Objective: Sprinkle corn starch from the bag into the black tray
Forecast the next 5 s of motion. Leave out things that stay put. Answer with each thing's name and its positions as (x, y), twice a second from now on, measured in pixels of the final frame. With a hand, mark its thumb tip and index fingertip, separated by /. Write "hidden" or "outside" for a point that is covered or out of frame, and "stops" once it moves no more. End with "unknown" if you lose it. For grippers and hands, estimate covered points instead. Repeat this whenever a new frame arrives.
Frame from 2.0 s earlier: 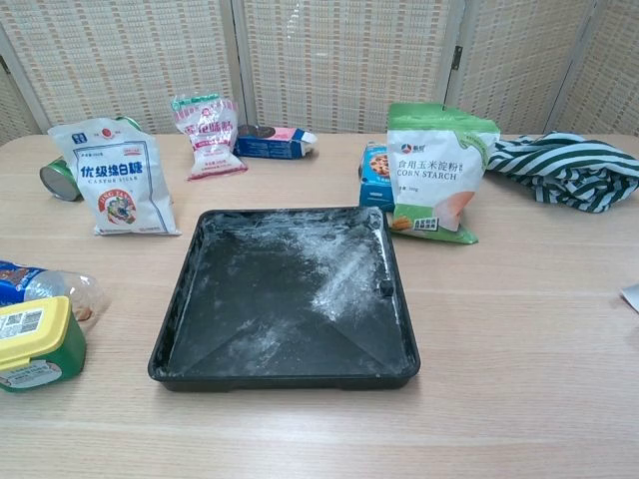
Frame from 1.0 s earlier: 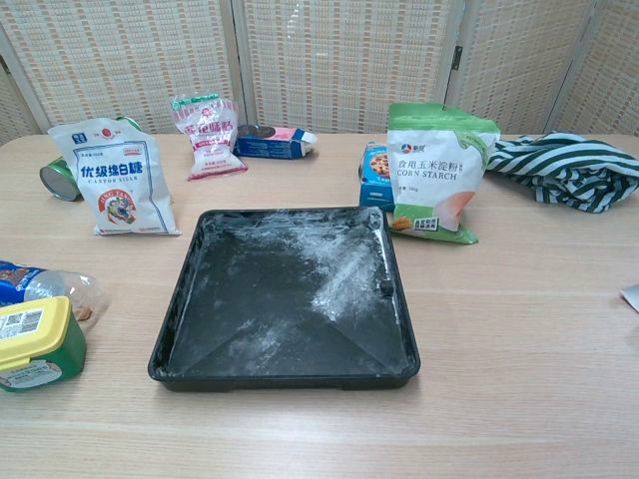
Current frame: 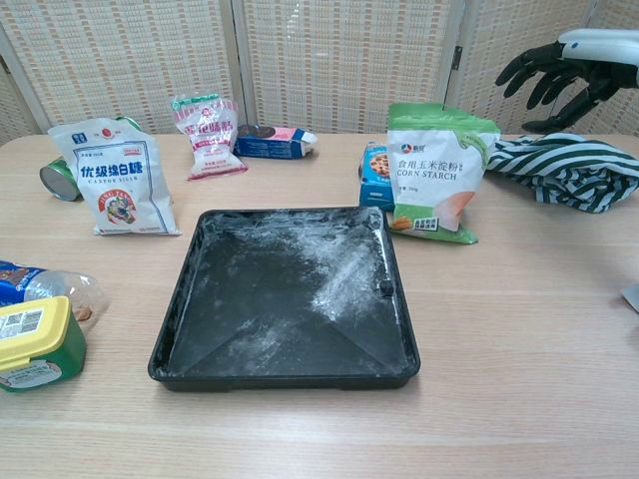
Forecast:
green and white corn starch bag: (436, 174) (436, 174) (433, 176) (426, 181) (423, 189) (411, 209) (397, 224) (393, 228) stops
five-fingered robot hand: (522, 127)/(496, 84) (498, 152)/(481, 112) (464, 166)/(468, 122) (448, 172)/(460, 132) (439, 172)/(452, 139) (418, 190)/(425, 160) (403, 213)/(399, 167) (434, 209)/(420, 147) (453, 224)/(425, 151) (441, 256)/(400, 181) (422, 270)/(382, 202)

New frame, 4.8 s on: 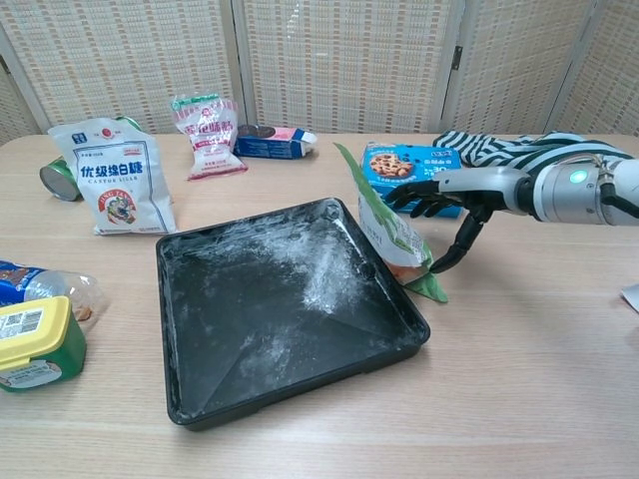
green and white corn starch bag: (393, 228) (391, 229) (391, 229) (386, 220) (371, 195) (352, 195) (332, 199) (322, 203) (317, 204) (313, 203) (312, 208)
five-fingered robot hand: (429, 270)/(385, 201) (411, 269)/(376, 204) (401, 272)/(381, 209) (402, 248)/(391, 199) (394, 224)/(389, 178) (388, 223)/(379, 178) (381, 216)/(364, 174) (379, 202)/(354, 169) (377, 192)/(347, 166) (372, 184)/(340, 163) (366, 185)/(333, 169)

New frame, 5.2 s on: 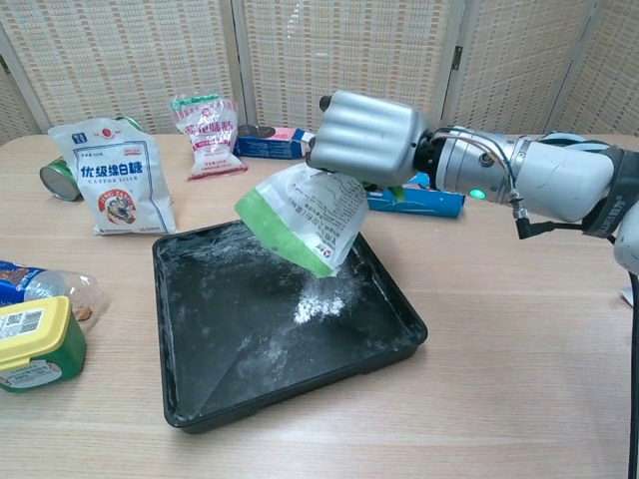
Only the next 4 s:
green and white corn starch bag: (312, 210) (311, 198) (347, 182) (392, 193) (390, 229) (409, 239) (419, 239) (401, 252) (396, 255)
five-fingered robot hand: (364, 187)/(332, 171) (365, 193)/(343, 165) (381, 206)/(376, 165) (399, 221)/(407, 181) (400, 258)/(406, 210) (410, 277)/(417, 223) (424, 274)/(423, 220) (430, 280)/(411, 234) (447, 268)/(415, 193)

